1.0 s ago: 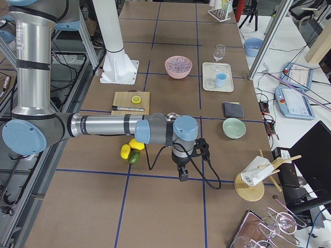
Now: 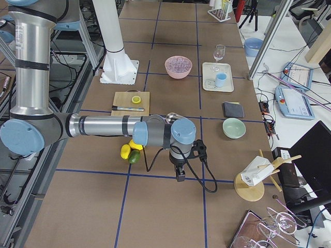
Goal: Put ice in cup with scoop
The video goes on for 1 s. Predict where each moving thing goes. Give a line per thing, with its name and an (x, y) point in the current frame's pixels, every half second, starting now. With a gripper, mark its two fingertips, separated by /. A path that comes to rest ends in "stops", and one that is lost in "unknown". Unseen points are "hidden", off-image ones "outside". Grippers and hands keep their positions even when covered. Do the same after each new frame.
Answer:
robot's right gripper: (175, 159)/(178, 178) (170, 163)/(173, 182) (169, 164)/(172, 182)

